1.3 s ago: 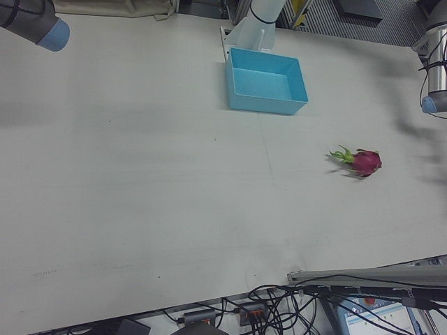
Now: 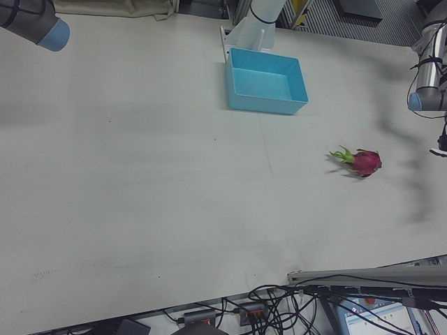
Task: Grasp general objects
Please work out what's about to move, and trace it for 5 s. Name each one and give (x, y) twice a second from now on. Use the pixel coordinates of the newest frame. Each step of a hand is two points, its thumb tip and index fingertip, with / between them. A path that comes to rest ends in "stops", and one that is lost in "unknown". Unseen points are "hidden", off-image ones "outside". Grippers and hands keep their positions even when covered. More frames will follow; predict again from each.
pink dragon fruit: (361, 161) (361, 161) (361, 161) (361, 161) (361, 161) (361, 161) (360, 160) (357, 157) (356, 153) (359, 148) (364, 142)
white five-fingered robot hand: (430, 150)/(446, 194) (416, 147)/(437, 193) (403, 144)/(427, 192) (392, 144)/(415, 190) (385, 144)/(400, 188) (377, 145)/(386, 185) (370, 146)/(373, 184) (362, 148)/(362, 182) (362, 147)/(357, 173) (366, 144)/(356, 166) (373, 140)/(358, 161)

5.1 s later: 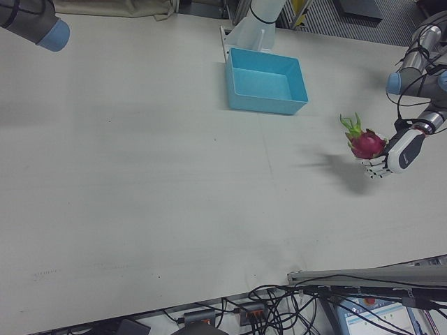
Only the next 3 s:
pink dragon fruit: (365, 141) (342, 105) (321, 72) (310, 62) (303, 53) (297, 43) (294, 38)
white five-fingered robot hand: (374, 139)/(358, 160) (351, 108)/(331, 124) (330, 80)/(306, 92) (318, 71)/(293, 80) (310, 64)/(286, 70) (303, 57)/(279, 61) (300, 53)/(275, 57)

